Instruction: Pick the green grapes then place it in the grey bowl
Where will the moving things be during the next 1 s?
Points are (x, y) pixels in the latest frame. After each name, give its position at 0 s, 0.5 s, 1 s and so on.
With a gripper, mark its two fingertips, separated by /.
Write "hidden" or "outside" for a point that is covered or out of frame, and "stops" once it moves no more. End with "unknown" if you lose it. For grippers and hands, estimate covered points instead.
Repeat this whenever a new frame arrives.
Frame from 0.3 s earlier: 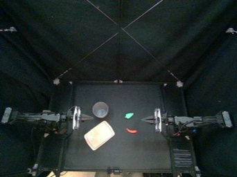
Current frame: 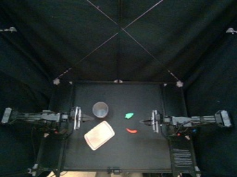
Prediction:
left gripper: (94, 118)/(94, 119) (94, 116)/(94, 117) (90, 115)/(90, 116)
right gripper: (140, 121)/(140, 122) (139, 119)/(139, 121) (134, 112)/(134, 120)

